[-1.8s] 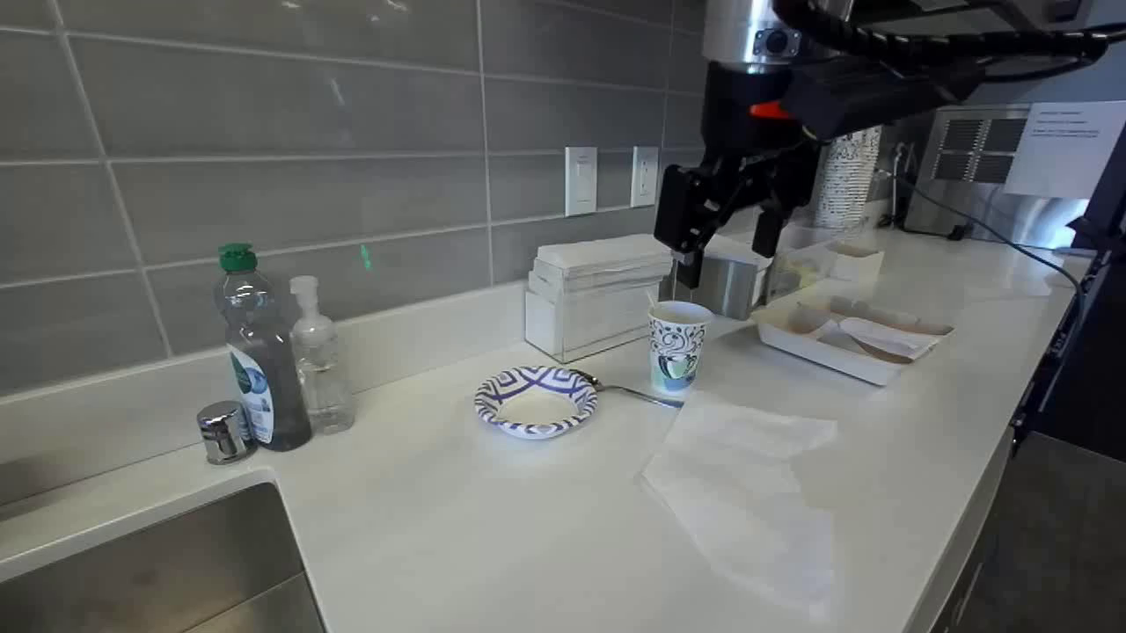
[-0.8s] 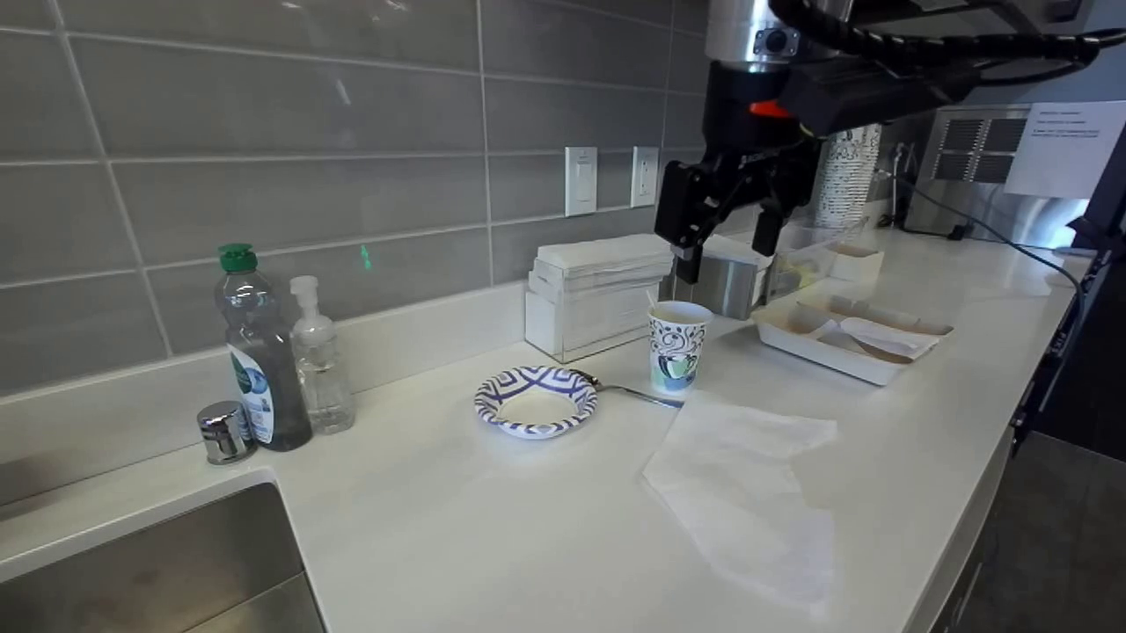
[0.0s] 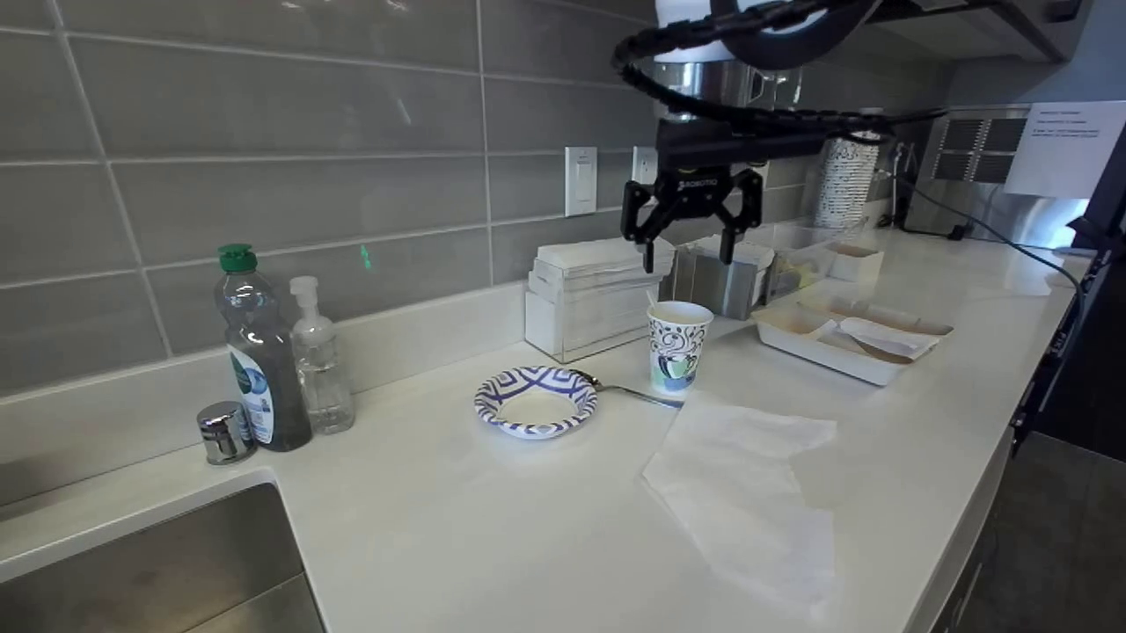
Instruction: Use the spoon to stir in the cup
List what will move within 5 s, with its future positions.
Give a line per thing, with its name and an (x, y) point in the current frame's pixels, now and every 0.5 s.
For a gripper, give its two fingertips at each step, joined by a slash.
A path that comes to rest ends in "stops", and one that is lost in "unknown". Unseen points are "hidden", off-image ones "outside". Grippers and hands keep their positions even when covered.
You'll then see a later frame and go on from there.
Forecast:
gripper: (723, 261)/(652, 269) (699, 269)/(634, 279) (674, 275)/(614, 287) (684, 278)/(625, 291) (684, 290)/(640, 302) (681, 287)/(645, 297) (673, 291)/(666, 293) (682, 286)/(653, 295) (684, 286)/(658, 294) (685, 290)/(663, 296) (676, 292)/(665, 295)

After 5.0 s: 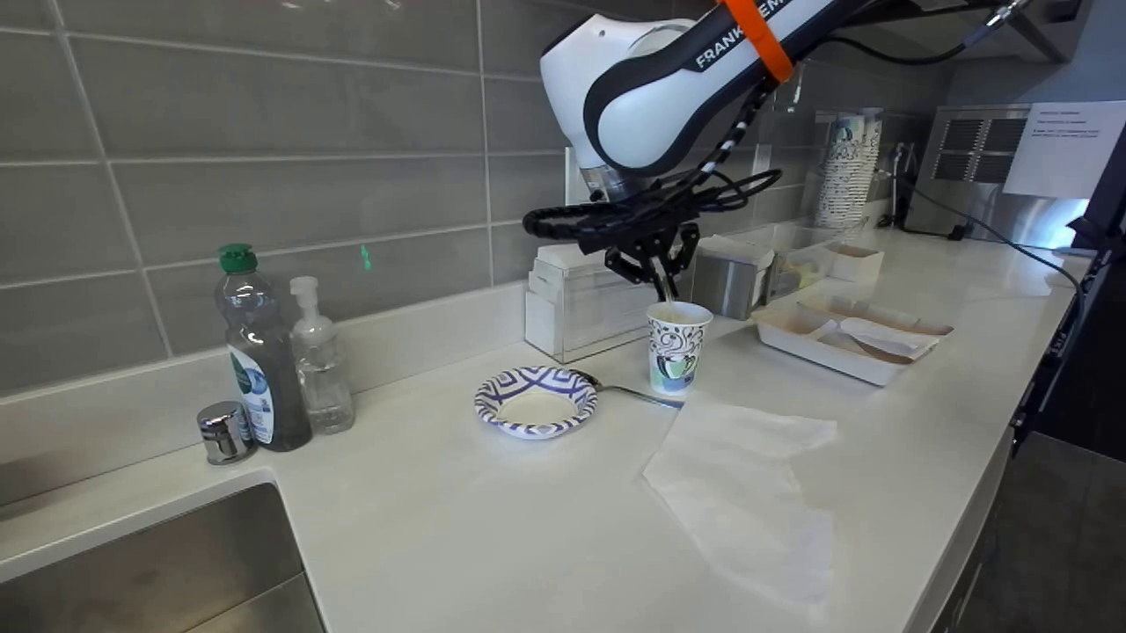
white plastic spoon: (672, 334) (675, 332) (669, 320) (682, 319) (691, 318) (691, 320) (689, 329) stops
gripper: (676, 292)/(665, 295) (669, 291)/(667, 292) (662, 279)/(659, 279) (686, 275)/(683, 275) (700, 267)/(697, 267) (697, 269)/(694, 269) (690, 269)/(687, 269) (671, 280)/(668, 279) (670, 283)/(667, 283) (695, 280)/(692, 280) (700, 269)/(697, 269)

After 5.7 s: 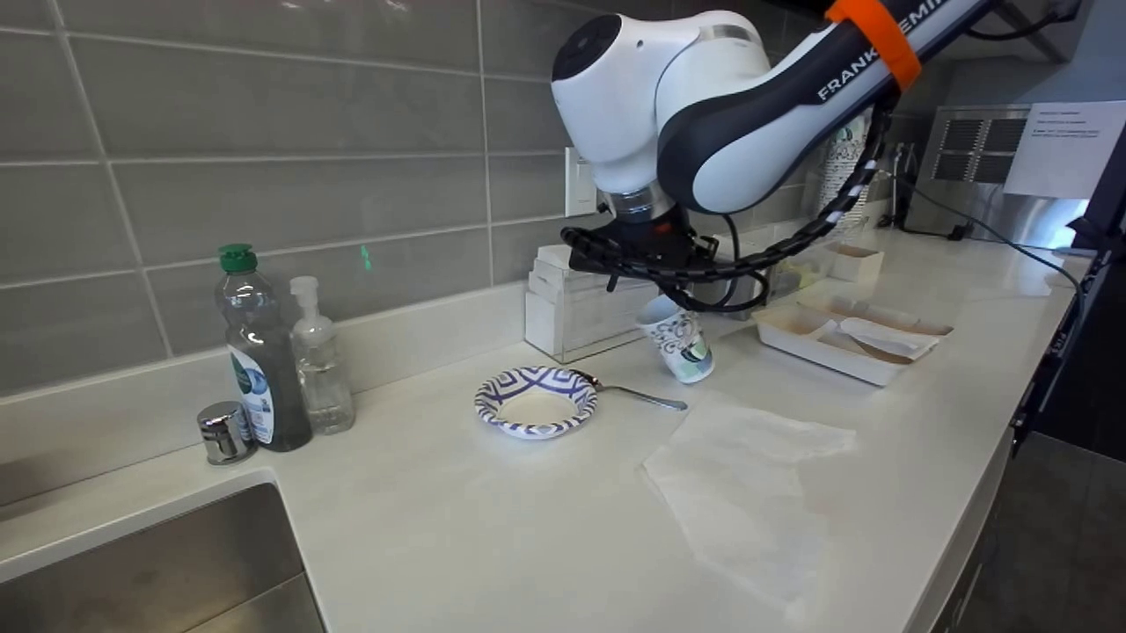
patterned paper cup: (677, 339) (691, 344) (704, 348) (709, 349) (700, 347) (684, 343) (700, 344) stops
gripper: (682, 281)/(679, 281) (686, 282)/(683, 282) (704, 274)/(702, 274) (705, 272)/(702, 272) (686, 276)/(684, 276) (683, 279)/(681, 278) (693, 279)/(691, 279) (706, 276)/(703, 276) (717, 276)/(714, 276) (719, 274)/(716, 274) (697, 285)/(694, 284)

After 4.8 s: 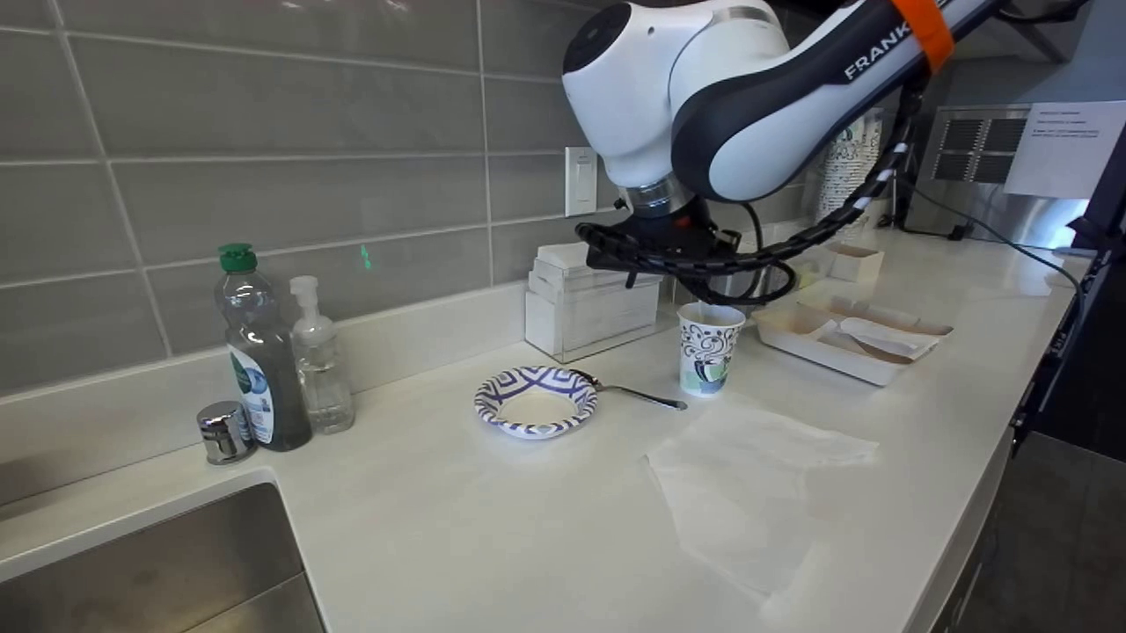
white plastic spoon: (704, 339) (700, 336) (704, 334) (718, 333) (724, 340) (719, 344) (719, 340) stops
patterned paper cup: (709, 346) (707, 347) (707, 349) (710, 351) (725, 353) (734, 355) stops
gripper: (705, 278)/(702, 278) (696, 287)/(692, 286) (706, 292)/(703, 292) (725, 290)/(722, 290) (726, 278)/(723, 278) (721, 283)/(718, 283) (718, 293)/(715, 293) (725, 292)/(722, 292) (727, 284)/(724, 284) (736, 284)/(715, 284) (735, 264)/(675, 272)

